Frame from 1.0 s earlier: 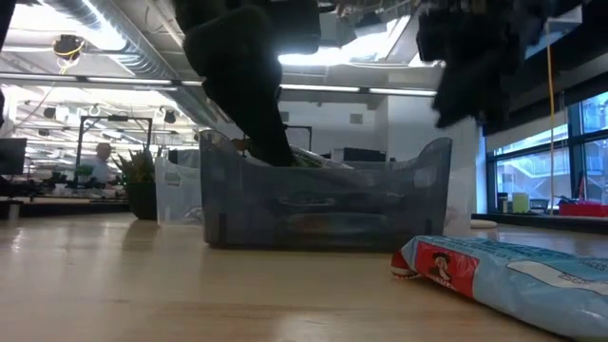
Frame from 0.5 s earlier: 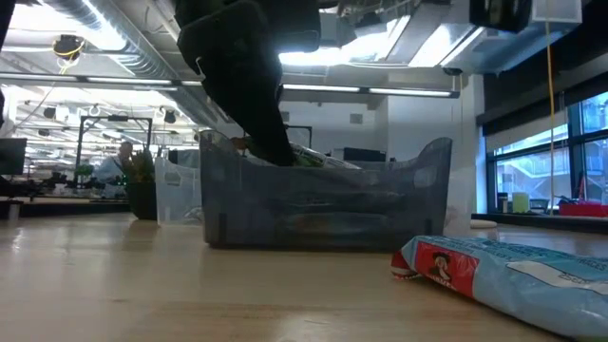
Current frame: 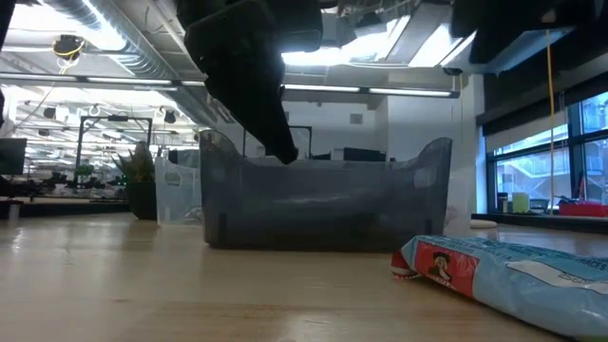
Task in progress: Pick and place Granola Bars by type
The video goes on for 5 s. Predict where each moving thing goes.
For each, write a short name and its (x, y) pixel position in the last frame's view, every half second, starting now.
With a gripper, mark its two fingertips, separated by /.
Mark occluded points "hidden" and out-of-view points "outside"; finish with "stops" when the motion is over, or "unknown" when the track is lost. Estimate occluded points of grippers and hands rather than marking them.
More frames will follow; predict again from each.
blue Quaker granola bar: (518, 282) (518, 282) (518, 282) (526, 281) (534, 251) (545, 100) (451, 44) (403, 118) (389, 163) hidden hidden
robot's left gripper: (290, 160)/(291, 158) (293, 159)/(292, 157) (292, 157)/(290, 156) (292, 157)/(290, 156) (293, 137)/(290, 132) (288, 22)/outside outside outside outside (259, 16)/outside outside
robot's right gripper: (460, 35)/(476, 59) (466, 100)/(489, 128) (430, 157)/(494, 209) (477, 275)/(523, 285) (535, 292)/(547, 289) (561, 93)/(562, 109) (428, 48)/(433, 53) (390, 119)/(388, 119) (383, 177)/(380, 176) (388, 187)/(384, 185) (382, 137)/(379, 142)

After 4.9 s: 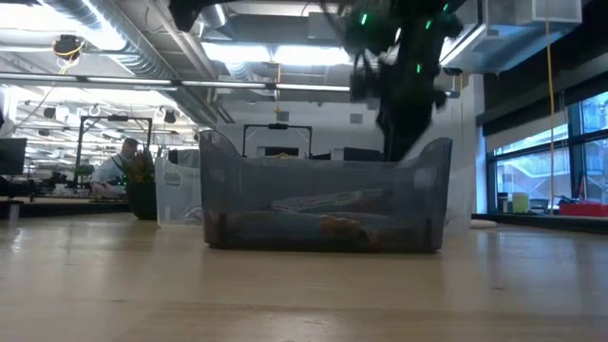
robot's left gripper: outside (188, 21)/outside (150, 40)/(129, 10) (144, 65)/(125, 38) (146, 69)/(127, 43) stops
robot's right gripper: (391, 171)/(386, 172) (438, 38)/(425, 62) outside/(468, 4) outside/(475, 29) (517, 3)/(480, 35) (477, 44)/(460, 68) (492, 36)/(474, 60) (489, 72)/(473, 91) (490, 77)/(474, 97) stops

